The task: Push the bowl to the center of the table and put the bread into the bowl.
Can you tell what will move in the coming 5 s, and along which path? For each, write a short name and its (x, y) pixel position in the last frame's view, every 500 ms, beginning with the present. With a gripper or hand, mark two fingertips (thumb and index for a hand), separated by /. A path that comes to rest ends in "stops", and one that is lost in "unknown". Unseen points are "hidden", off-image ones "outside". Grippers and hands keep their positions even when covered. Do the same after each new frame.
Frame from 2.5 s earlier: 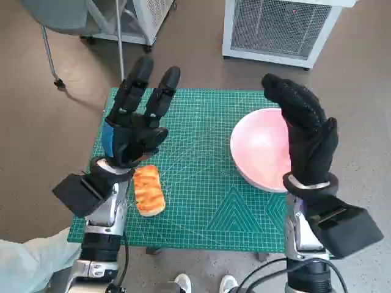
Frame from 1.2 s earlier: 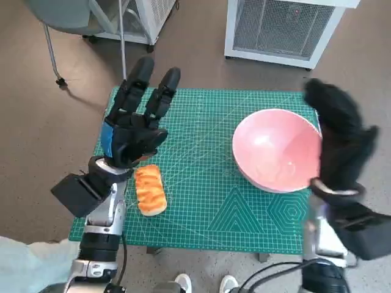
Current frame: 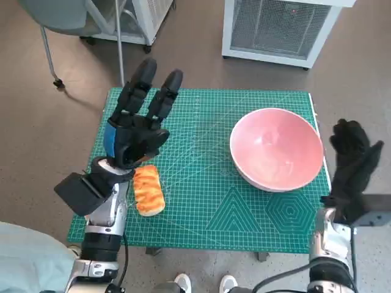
pink bowl: (277, 150) (262, 150) (248, 150) (235, 150) (224, 149) (220, 148) stops
left gripper: (167, 133)/(151, 60) (164, 133)/(148, 60) (162, 132)/(145, 60) (159, 133)/(141, 61) (154, 136)/(135, 64) (136, 142)/(121, 71) (118, 163)/(125, 104) (116, 196)/(154, 161) (117, 202)/(163, 176) (127, 197)/(173, 174) (132, 196)/(175, 175)
hand on the right: (381, 142)/(353, 122) (358, 129)/(330, 113) (335, 116)/(308, 105) (320, 105)/(292, 97) (317, 99)/(288, 90) (339, 92)/(302, 72) (357, 109)/(295, 67) (358, 124)/(287, 74) (357, 123)/(285, 73) (357, 124)/(285, 75) (358, 126)/(287, 77)

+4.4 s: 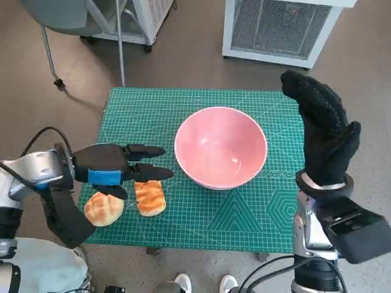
oblong striped bread: (149, 190) (149, 190) (150, 190) (151, 190) (150, 190) (145, 186) (143, 162) (166, 134) (213, 134) (210, 137) (207, 140)
left gripper: (126, 197)/(172, 174) (131, 195)/(175, 175) (134, 197)/(175, 179) (137, 198)/(175, 183) (137, 197)/(171, 187) (131, 192)/(162, 185) (127, 168)/(162, 157) (148, 141)/(187, 127) (194, 138)/(237, 129) (194, 144)/(237, 127) (194, 151)/(237, 126)
hand on the right: (357, 123)/(285, 74) (357, 126)/(287, 78) (359, 127)/(288, 77) (360, 127)/(290, 77) (360, 128)/(291, 77) (358, 130)/(290, 79) (358, 130)/(290, 79) (359, 129)/(290, 79) (361, 130)/(291, 80) (363, 133)/(292, 82) (365, 136)/(293, 85)

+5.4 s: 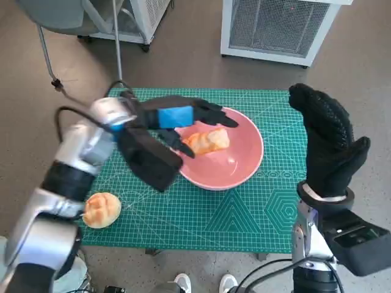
oblong striped bread: (205, 142) (217, 154) (222, 156) stops
round bread bun: (104, 208) (104, 208) (104, 208) (104, 208) (104, 208) (104, 208) (104, 208) (102, 204) (100, 196) (117, 148) (183, 124)
left gripper: (194, 156)/(237, 125) (132, 165)/(175, 119) (83, 188)/(122, 138) (77, 209)/(116, 160) (85, 218)/(121, 174) (92, 228)/(126, 187) (98, 230)/(130, 193) (99, 222)/(127, 195) (98, 212)/(121, 193) (115, 167)/(134, 145) (178, 146)/(201, 126)
hand on the right: (366, 139)/(294, 87) (360, 137)/(290, 86) (356, 133)/(286, 84) (356, 128)/(284, 81) (356, 126)/(283, 81) stops

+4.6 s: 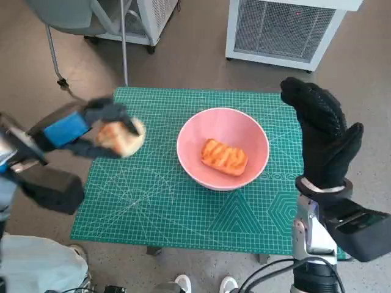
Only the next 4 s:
round bread bun: (121, 136) (198, 121) (213, 130) (229, 139) (228, 168) (205, 164) stops
left gripper: (119, 156)/(138, 134) (192, 143)/(217, 125) (208, 150)/(238, 127) (224, 157)/(259, 129) (228, 157)/(264, 109) (214, 121)/(224, 49) (178, 104)/(156, 32) (170, 112)/(152, 37) (167, 113)/(147, 40)
hand on the right: (359, 125)/(285, 81) (357, 123)/(283, 79) (359, 128)/(286, 82) (361, 132)/(289, 84) (364, 130)/(291, 81) (366, 121)/(290, 72) (368, 112)/(291, 61) (371, 98)/(291, 46) (371, 91)/(292, 41)

